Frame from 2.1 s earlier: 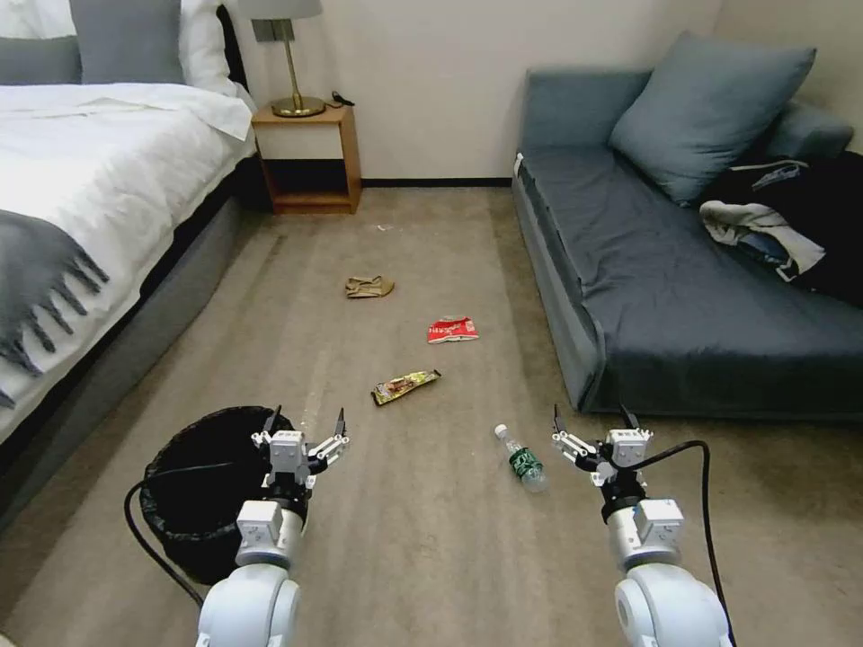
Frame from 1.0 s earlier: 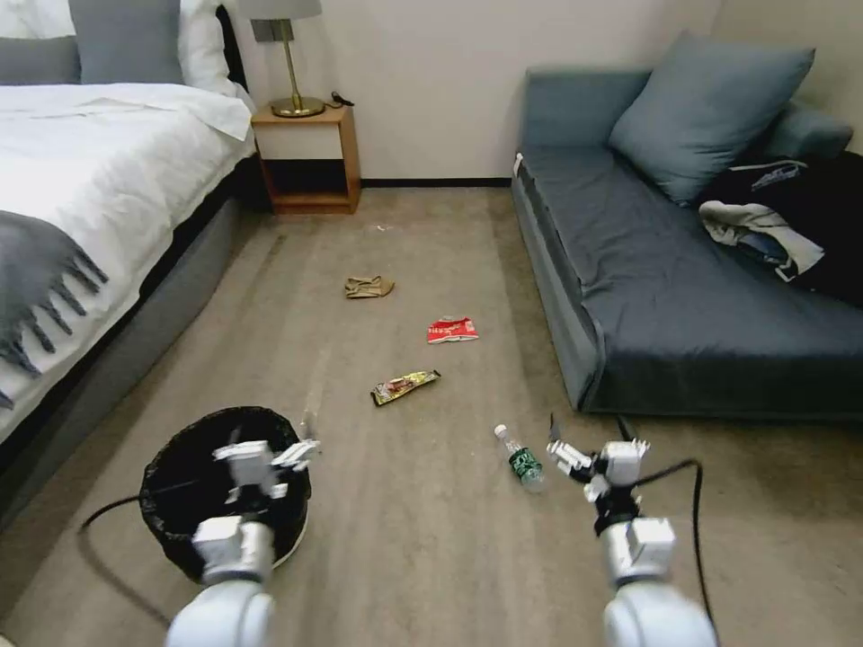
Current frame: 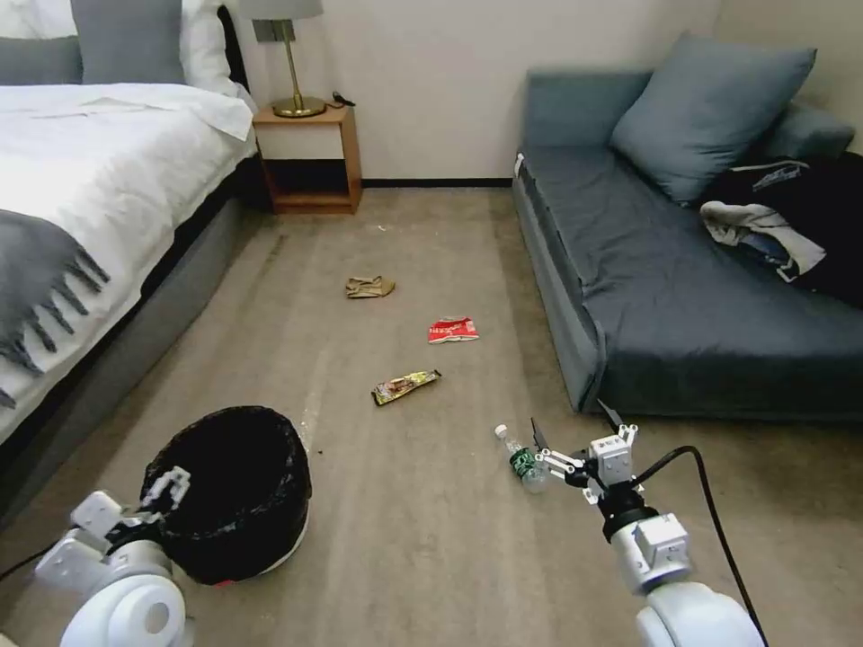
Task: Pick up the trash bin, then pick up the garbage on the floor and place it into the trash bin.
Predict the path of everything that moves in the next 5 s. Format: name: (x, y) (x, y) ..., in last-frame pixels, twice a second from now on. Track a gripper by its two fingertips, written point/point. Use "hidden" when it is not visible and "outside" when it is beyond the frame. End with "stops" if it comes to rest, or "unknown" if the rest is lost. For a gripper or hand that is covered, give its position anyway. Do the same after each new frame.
black-lined trash bin: (225, 495) (225, 495) (226, 495) (227, 496) (240, 494) (260, 491) (256, 485) (258, 487) (255, 492) (262, 487) (270, 487)
plastic bottle with green label: (522, 460) (522, 460) (522, 460) (522, 460) (522, 460) (522, 460) (525, 474) (533, 520) (533, 520) (532, 520) (504, 505)
yellow snack wrapper: (405, 387) (405, 387) (405, 387) (405, 387) (405, 387) (405, 387) (403, 396) (402, 427) stops
red and white wrapper: (452, 330) (452, 330) (452, 330) (452, 330) (452, 330) (452, 330) (452, 337) (453, 360) stops
crumpled brown paper bag: (368, 287) (368, 287) (368, 287) (368, 287) (368, 287) (368, 287) (367, 293) (363, 311) stops
robot's left gripper: (115, 517)/(169, 463) (149, 551)/(196, 495) (155, 542)/(183, 509) (165, 520)/(169, 516) (179, 454)/(184, 452) (194, 455)/(199, 454) (186, 450)/(191, 450) (187, 457)/(192, 456) (185, 459)/(190, 459) (188, 456)/(193, 456) (199, 454)/(203, 454)
robot's right gripper: (598, 403)/(534, 422) (592, 416)/(529, 434) (595, 412)/(530, 430) (606, 410)/(539, 420) (586, 405)/(523, 423) (587, 412)/(525, 430) (583, 413)/(521, 431) (570, 415)/(513, 437) (540, 502)/(503, 535) (555, 513)/(519, 539) (546, 518)/(530, 531)

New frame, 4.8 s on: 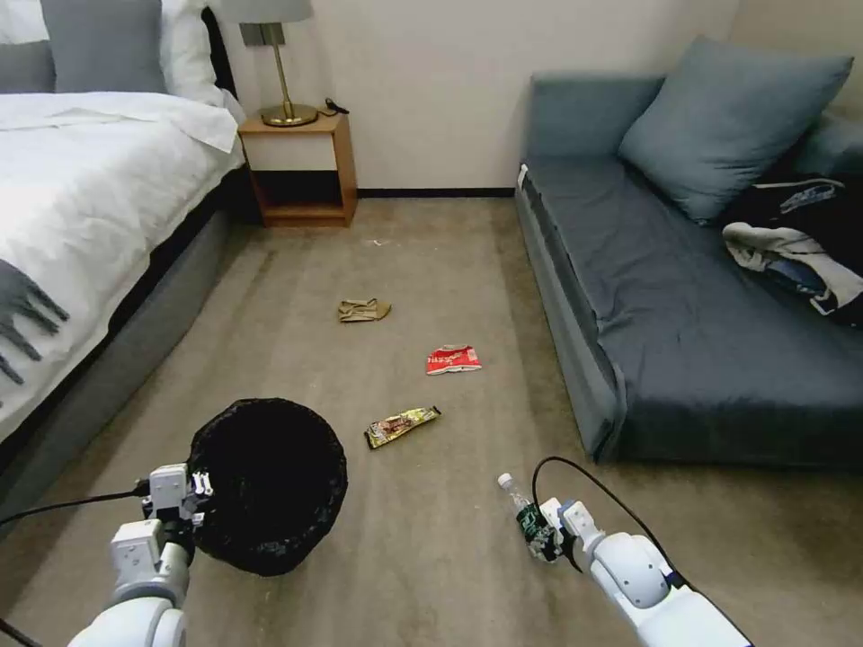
black-lined trash bin: (268, 485) (274, 491) (291, 490) (303, 489) (302, 486) (291, 474) (283, 471) (278, 477) (270, 478) (246, 479) (242, 481)
plastic bottle with green label: (531, 520) (464, 481) (333, 468) (318, 474) (314, 490) (307, 481) (303, 479) (299, 484) (293, 485) (269, 484) (264, 486)
yellow snack wrapper: (402, 427) (402, 427) (402, 427) (402, 427) (402, 427) (402, 427) (402, 427) (401, 430) (399, 438) (398, 458) (396, 490)
red and white wrapper: (453, 360) (453, 360) (453, 360) (453, 360) (453, 360) (453, 360) (453, 360) (453, 362) (452, 368) (453, 383) (453, 406)
crumpled brown paper bag: (363, 311) (363, 311) (363, 311) (363, 311) (363, 311) (363, 311) (363, 311) (362, 313) (360, 317) (358, 328) (354, 345)
robot's left gripper: (197, 454)/(202, 453) (203, 456)/(208, 456) (223, 457)/(227, 456) (235, 453)/(239, 452) (236, 453)/(240, 452) (217, 445)/(222, 444) (212, 445)/(216, 444) (208, 448)/(213, 447) (200, 448)/(205, 447) (168, 450)/(173, 449) (168, 452)/(173, 451)
robot's right gripper: (550, 520)/(527, 538) (490, 492)/(482, 500) (342, 482)/(334, 495) (336, 475)/(321, 497) (373, 446)/(339, 496) (491, 396)/(440, 423) (594, 410)/(532, 415) (581, 416)/(520, 423) (574, 414)/(515, 423) (572, 415)/(513, 425) (564, 414)/(506, 426)

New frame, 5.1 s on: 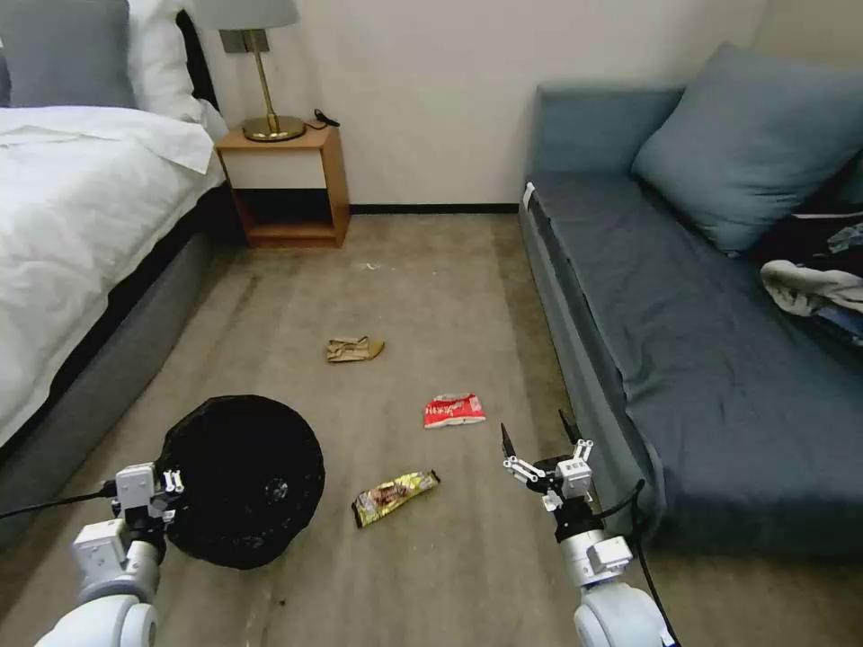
black-lined trash bin: (243, 481) (248, 482) (246, 484) (244, 485) (247, 484) (248, 485) (249, 486) (255, 487) (271, 483) (278, 481) (272, 478)
plastic bottle with green label: (264, 487) (269, 488) (269, 489) (267, 490) (269, 489) (270, 490) (271, 491) (275, 492) (290, 488) (299, 485) (296, 482)
yellow snack wrapper: (395, 497) (393, 514) (392, 520) (392, 520) (393, 515) (396, 502) (399, 489) (364, 411) (289, 429) (268, 469) (269, 481)
red and white wrapper: (453, 411) (454, 424) stops
robot's left gripper: (169, 452)/(174, 451) (176, 451)/(181, 450) (176, 456)/(181, 455) (172, 454)/(177, 454) (175, 453)/(180, 452) (178, 454)/(183, 453) (179, 456)/(184, 456) (187, 456)/(191, 456) (206, 451)/(210, 450) (208, 450)/(213, 449) (202, 447)/(207, 447)
robot's right gripper: (561, 414)/(504, 427) (507, 437)/(461, 456) (476, 481)/(431, 486) (463, 507)/(418, 506) (440, 512)/(403, 507) (429, 509)/(416, 507) (422, 480)/(422, 480) (405, 387)/(405, 387) (305, 412)/(304, 412) (283, 453)/(274, 457) (389, 385)/(352, 401)

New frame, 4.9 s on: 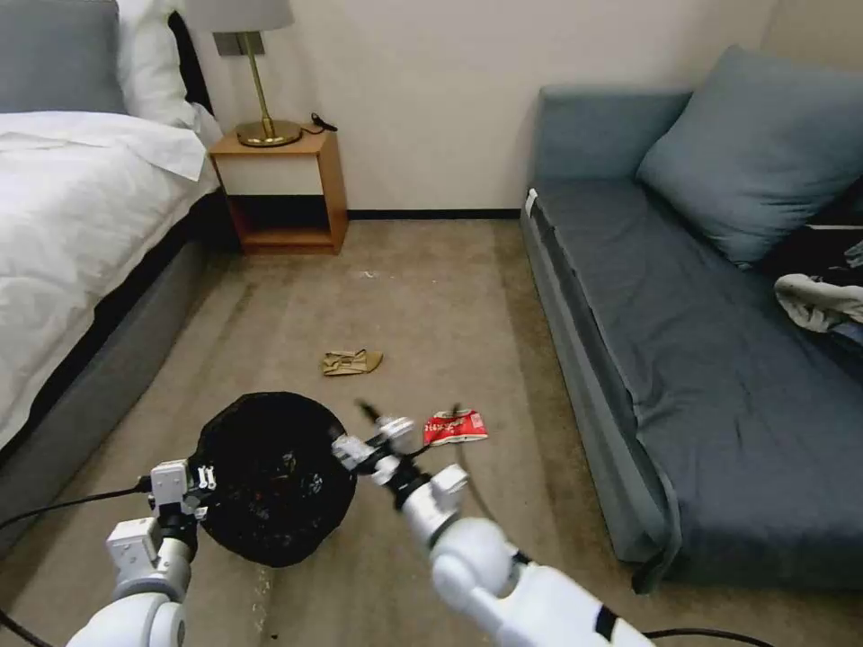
black-lined trash bin: (275, 479) (258, 477) (252, 479) (246, 480) (238, 481) (222, 480) (222, 481) (228, 482) (234, 483) (241, 484) (249, 484)
plastic bottle with green label: (299, 483) (283, 481) (278, 482) (273, 483) (265, 484) (250, 483) (251, 483) (256, 483) (261, 484) (268, 487) (275, 487)
yellow snack wrapper: (272, 481) (256, 481) (250, 481) (244, 480) (236, 480) (220, 479) (221, 479) (227, 480) (231, 482) (239, 484) (245, 485)
red and white wrapper: (454, 429) (454, 429) (455, 445) (456, 462) (457, 479) (458, 497) (458, 500) (458, 500) (448, 477) (378, 406) (235, 427)
crumpled brown paper bag: (351, 363) (351, 363) (348, 375) (346, 388) (343, 400) (340, 413) stops
robot's left gripper: (205, 447)/(209, 447) (188, 446)/(193, 445) (180, 449)/(184, 448) (168, 451)/(173, 450) (165, 450)/(170, 449) (148, 450)/(153, 449) (150, 451)/(155, 450) (154, 452)/(159, 451) (160, 453)/(165, 452) (166, 454)/(171, 453) (175, 453)/(180, 453)
robot's right gripper: (360, 402)/(327, 417) (523, 365)/(467, 382) (604, 397)/(542, 405) (586, 396)/(525, 404) (582, 395)/(523, 404) (519, 395)/(470, 420) (471, 453)/(445, 493) (471, 466)/(459, 489) (463, 490)/(463, 490) (403, 410)/(403, 410) (269, 427)/(269, 427)

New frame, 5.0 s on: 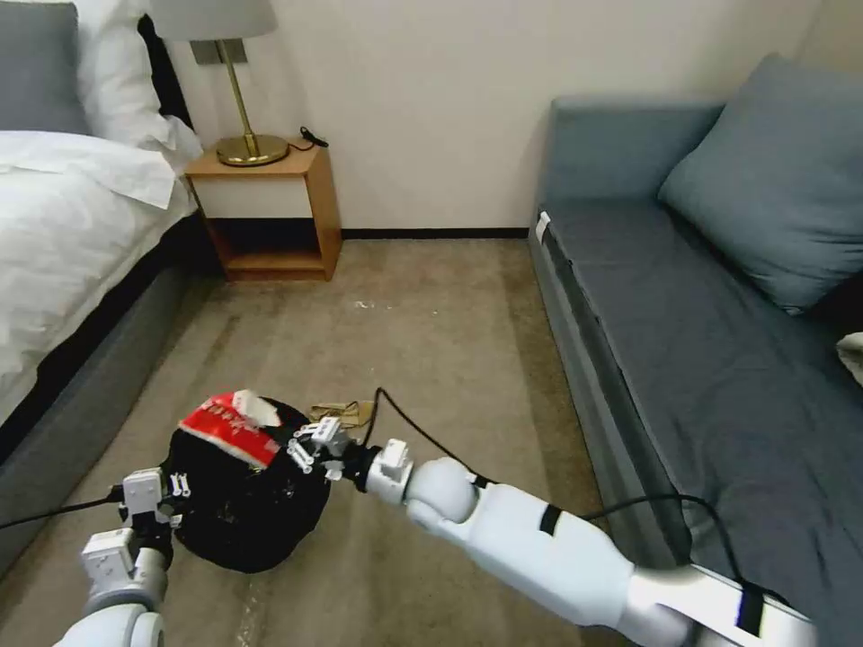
black-lined trash bin: (249, 484) (254, 481) (255, 480) (254, 478) (251, 478) (242, 478) (237, 477) (233, 477) stops
plastic bottle with green label: (275, 487) (279, 484) (280, 482) (280, 481) (278, 480) (270, 480) (265, 479) (261, 478) stops
yellow snack wrapper: (245, 485) (251, 483) (254, 475) (255, 473) (254, 472) (245, 472) (241, 470) (237, 470) stops
red and white wrapper: (235, 427) (237, 453) (239, 493) (235, 500) (229, 506) (219, 506) (214, 505) stops
crumpled brown paper bag: (340, 415) (340, 415) (340, 415) (340, 415) (340, 415) (339, 423) (336, 441) (332, 468) (328, 497) (321, 535) (313, 572)
robot's left gripper: (175, 453)/(180, 453) (182, 450)/(187, 450) (183, 447)/(188, 446) (185, 445)/(190, 444) (180, 445)/(184, 445) (166, 447)/(171, 446) (162, 446)/(167, 445) (157, 446)/(162, 445) stops
robot's right gripper: (269, 427)/(269, 427) (263, 456)/(262, 456) (296, 429)/(282, 451) (466, 362)/(421, 389) (612, 397)/(548, 407) (589, 405)/(527, 415) (577, 402)/(517, 414) (573, 403)/(513, 415) (572, 404)/(512, 416) (570, 403)/(511, 416) (555, 405)/(497, 421)

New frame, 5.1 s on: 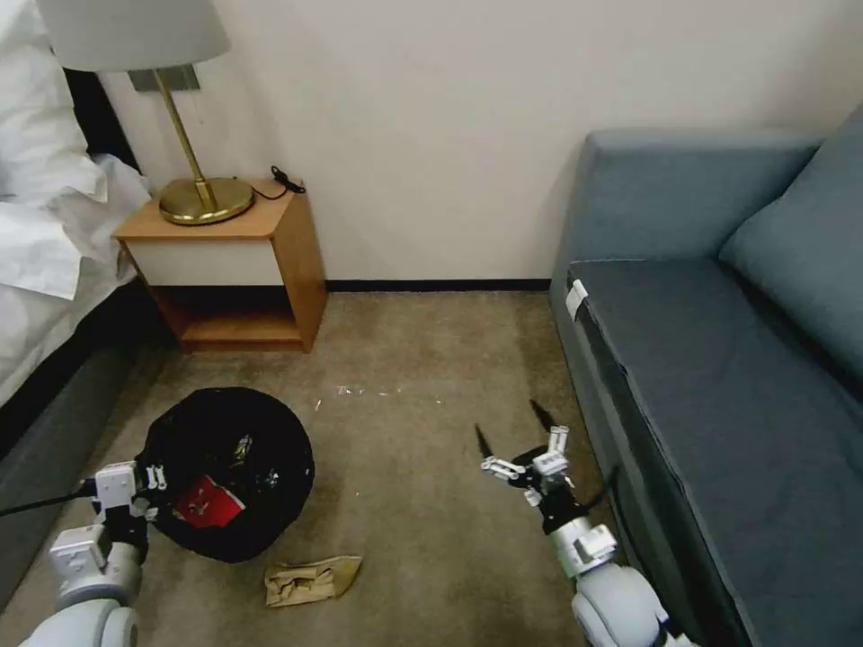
yellow snack wrapper: (233, 469) (228, 469) (225, 468) (230, 469) (233, 470) (235, 471) (238, 472) (241, 472) (241, 469) hidden (249, 462)
red and white wrapper: (208, 503) (202, 504) (201, 504) (206, 504) (208, 505) (211, 506) (214, 507) (216, 506) (221, 501) (228, 498) (229, 496)
crumpled brown paper bag: (311, 580) (311, 580) (311, 580) (311, 580) (311, 580) (327, 553) (353, 508) (351, 443) (284, 432) (250, 463) (249, 499)
robot's left gripper: (153, 445)/(158, 444) (147, 446)/(152, 445) (144, 447)/(149, 446) (146, 446)/(151, 445) (154, 448)/(159, 447) (154, 450)/(159, 449) (153, 450)/(158, 449) (164, 449)/(169, 448) (168, 441)/(173, 440) stops
robot's right gripper: (535, 404)/(480, 427) (420, 441)/(398, 496) (378, 493)/(366, 550) (348, 518)/(335, 577) (332, 550)/(324, 588) (336, 569)/(334, 579) (355, 540)/(355, 540) (391, 458)/(391, 458) (315, 442)/(315, 442) (275, 456)/(275, 456) (300, 418)/(283, 447)

